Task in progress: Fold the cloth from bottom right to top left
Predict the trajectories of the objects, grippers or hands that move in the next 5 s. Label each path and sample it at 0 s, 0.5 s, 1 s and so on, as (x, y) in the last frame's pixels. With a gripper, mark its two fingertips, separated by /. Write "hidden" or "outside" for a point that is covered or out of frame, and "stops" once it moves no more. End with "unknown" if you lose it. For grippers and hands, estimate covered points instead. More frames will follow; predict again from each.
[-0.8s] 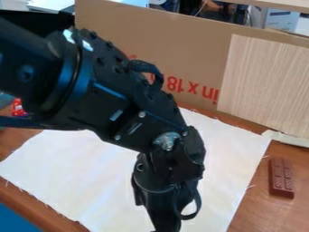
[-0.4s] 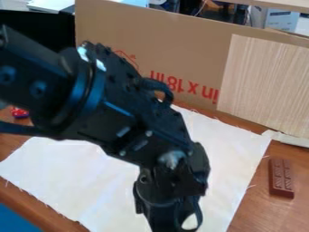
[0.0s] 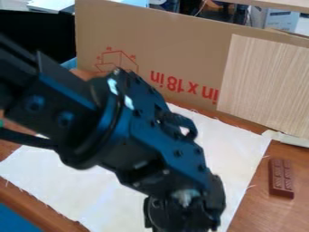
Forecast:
white cloth: (140, 165) (140, 165) (140, 165) (140, 165) (139, 169) (139, 172) (137, 171) (134, 165) (131, 157) (132, 148) (134, 140)
black robot gripper: outside outside outside outside outside outside outside (138, 172)/(141, 177) (137, 134)/(140, 138) (140, 110)/(143, 113) (139, 96)/(142, 99)

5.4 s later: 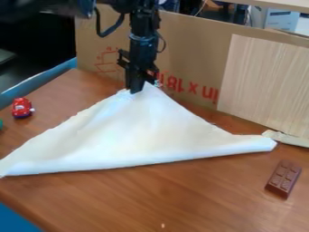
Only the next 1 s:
white cloth: (131, 134) (127, 129) (123, 127)
black robot gripper: (132, 90)/(136, 92) (126, 85)/(129, 87) (118, 85)/(124, 89)

